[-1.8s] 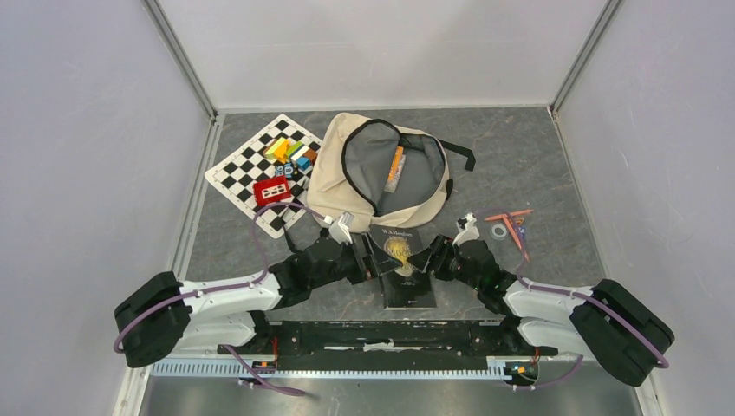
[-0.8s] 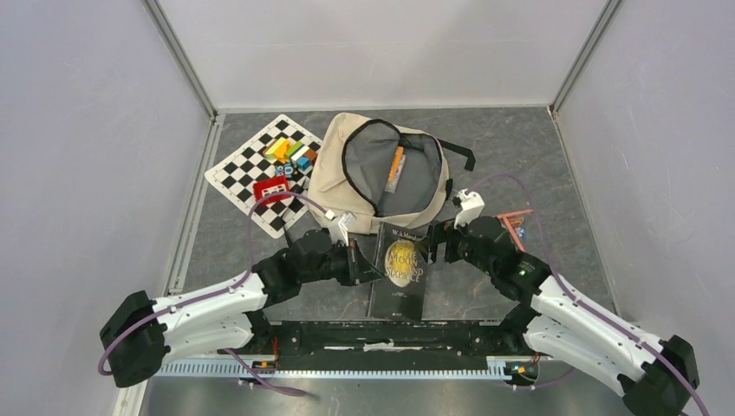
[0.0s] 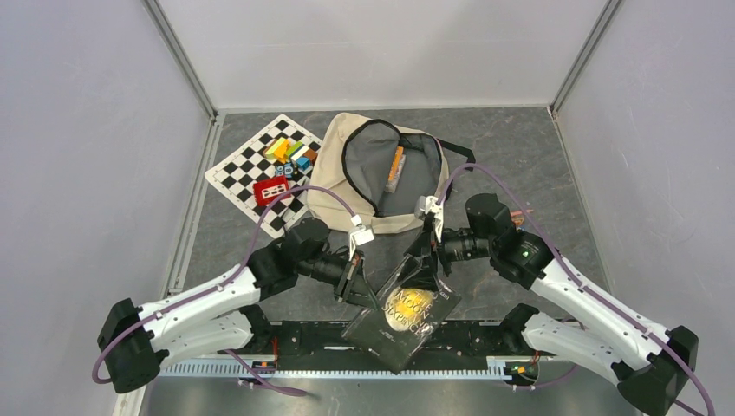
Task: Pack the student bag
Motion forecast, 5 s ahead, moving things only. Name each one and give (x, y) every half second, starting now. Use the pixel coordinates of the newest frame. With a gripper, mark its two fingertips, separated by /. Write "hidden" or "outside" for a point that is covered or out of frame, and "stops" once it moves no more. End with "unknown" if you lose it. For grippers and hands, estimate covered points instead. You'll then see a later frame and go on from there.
black book with gold emblem: (402, 313) (401, 307) (420, 249) (440, 188) (443, 170) (433, 173) (414, 169) (401, 167) (388, 166) (388, 165) (379, 164)
robot's left gripper: (380, 306)/(381, 306) (378, 305)/(378, 306) (352, 219)/(371, 231) (325, 166)/(347, 158) (355, 166)/(360, 163) (358, 149)/(358, 149) stops
robot's right gripper: (401, 284)/(403, 257) (404, 290)/(404, 288) (421, 237)/(424, 234) (455, 165)/(459, 165) (461, 154)/(466, 155) (451, 160)/(454, 162) (432, 159)/(435, 161) (407, 142)/(410, 145) (394, 154)/(413, 164) (403, 163)/(423, 170) (387, 163)/(394, 165)

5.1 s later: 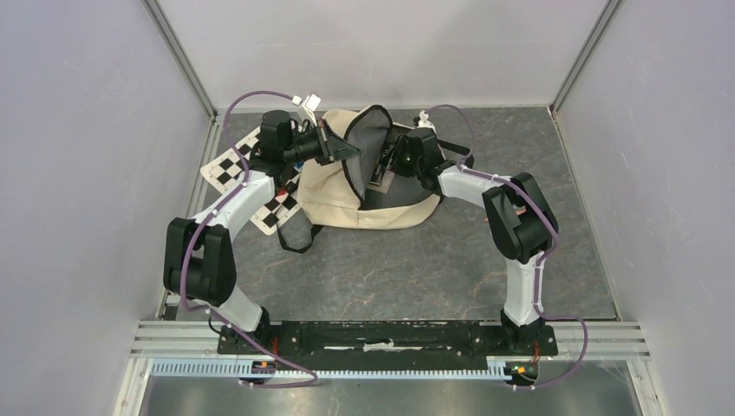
beige backpack: (367, 171) (367, 171) (369, 173) (369, 175) (366, 191) (367, 205) (366, 206) (366, 206) (366, 206) (365, 207) (362, 212)
orange book: (384, 170) (384, 170) (385, 170) (386, 172) (387, 191) hidden hidden hidden hidden hidden hidden
robot's left gripper: (360, 151)/(360, 151) (360, 152)/(360, 152) (361, 153)/(361, 153) (364, 156)/(364, 156) (390, 191)/(390, 191) (352, 254)/(368, 267) (387, 205)/(407, 216) (366, 183)/(392, 194) (376, 186)/(398, 201) (380, 194)/(380, 194) (372, 202)/(372, 202)
robot's right gripper: (382, 162)/(389, 164) (382, 159)/(404, 162) (432, 155)/(459, 154) (438, 169)/(438, 169) (425, 218)/(425, 218) (438, 228)/(461, 228) (437, 213)/(467, 208) (423, 208)/(453, 201) (425, 206)/(452, 201) (424, 207)/(447, 203) (407, 203)/(420, 202)

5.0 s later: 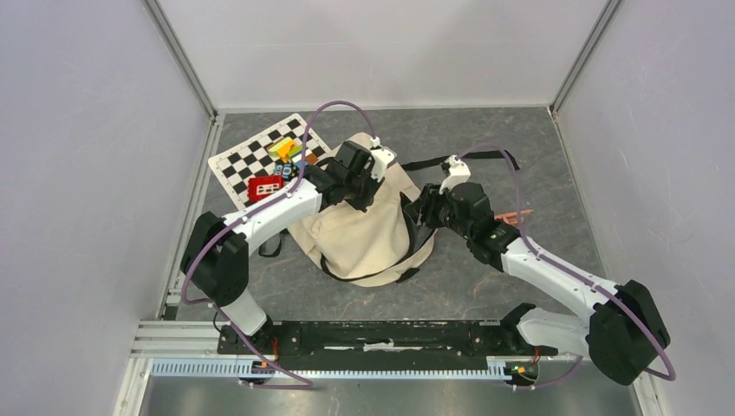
robot's left gripper: (372, 202)/(372, 202) (371, 203)/(371, 203) (371, 204)/(371, 204) (371, 204)/(371, 204) (370, 204)/(370, 204) (371, 204)/(371, 204) (375, 202)/(375, 202) (380, 198)/(380, 198) (374, 190)/(398, 196) (393, 201)/(417, 205) (403, 215)/(422, 216)
robot's right gripper: (407, 206)/(419, 205) (409, 212)/(418, 213) (409, 222)/(420, 221) (402, 215)/(416, 211) (399, 200)/(402, 199) (409, 201)/(409, 201) (421, 222)/(421, 222) (424, 236)/(424, 236) (423, 248)/(423, 248) stops

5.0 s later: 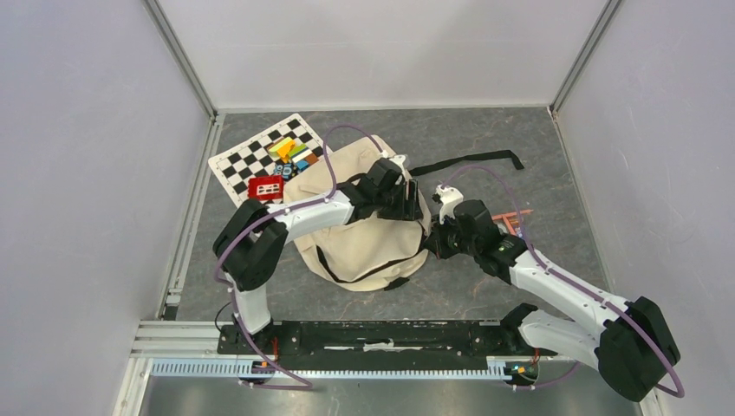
robot's left gripper: (403, 215)/(422, 216) (419, 213)/(419, 213) (426, 209)/(426, 209) (424, 204)/(424, 204) (421, 201)/(421, 201) (409, 187)/(423, 188) (362, 192)/(386, 197) (346, 262)/(365, 265) (354, 279)/(367, 280) (367, 283)/(377, 285) (369, 272)/(386, 274)
robot's right gripper: (424, 244)/(424, 244) (425, 247)/(425, 247) (415, 264)/(415, 264) (393, 269)/(393, 269) (379, 272)/(379, 272) (361, 273)/(372, 264) (397, 236)/(422, 225) (405, 243)/(434, 238) (400, 243)/(428, 240) (402, 243)/(429, 240) (405, 257)/(430, 256)

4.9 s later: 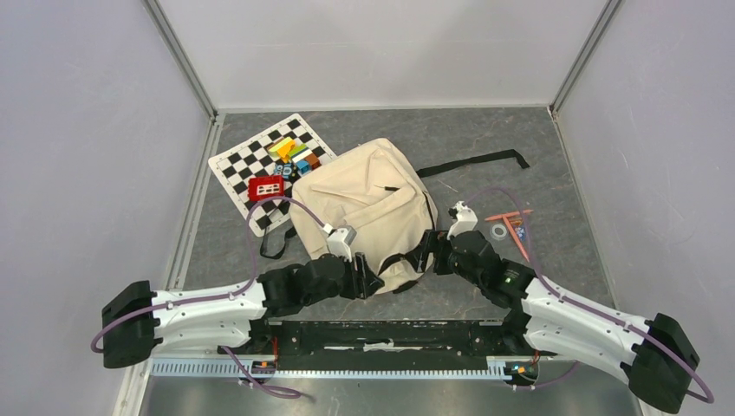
robot's left gripper: (370, 279)/(384, 281) (372, 260)/(388, 262) (373, 253)/(380, 254) (369, 235)/(378, 235) (372, 233)/(379, 233) (376, 238)/(393, 244) (387, 259)/(401, 267) (385, 252)/(400, 258) (398, 260)/(405, 264) (397, 251)/(402, 254) (394, 255)/(400, 258)
robot's right gripper: (406, 255)/(431, 253) (395, 264)/(418, 261) (393, 260)/(416, 260) (388, 245)/(417, 236) (388, 245)/(408, 235) (400, 237)/(400, 237) stops

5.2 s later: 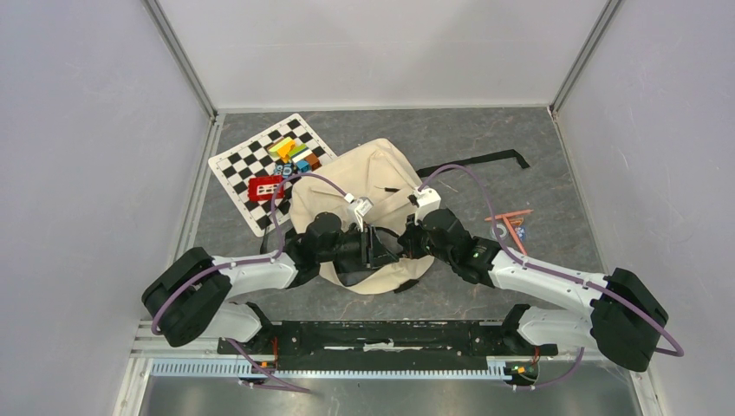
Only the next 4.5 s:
beige backpack: (364, 216) (364, 216) (364, 216) (363, 216) (362, 216) (362, 216) (365, 214) (375, 208) stops
robot's left gripper: (394, 256)/(399, 258) (395, 254)/(397, 255) (395, 254)/(395, 254) (388, 260)/(388, 260) (388, 264)/(388, 264) (388, 265)/(388, 265) (386, 261)/(386, 261) (373, 263)/(373, 263) stops
robot's right gripper: (399, 239)/(399, 239) (399, 239)/(399, 239) (399, 240)/(399, 240) (399, 239)/(423, 229) (414, 250)/(439, 249) (410, 246)/(417, 246) (421, 228)/(421, 228) (445, 210)/(445, 210) (443, 205)/(456, 204) (396, 236)/(414, 210)

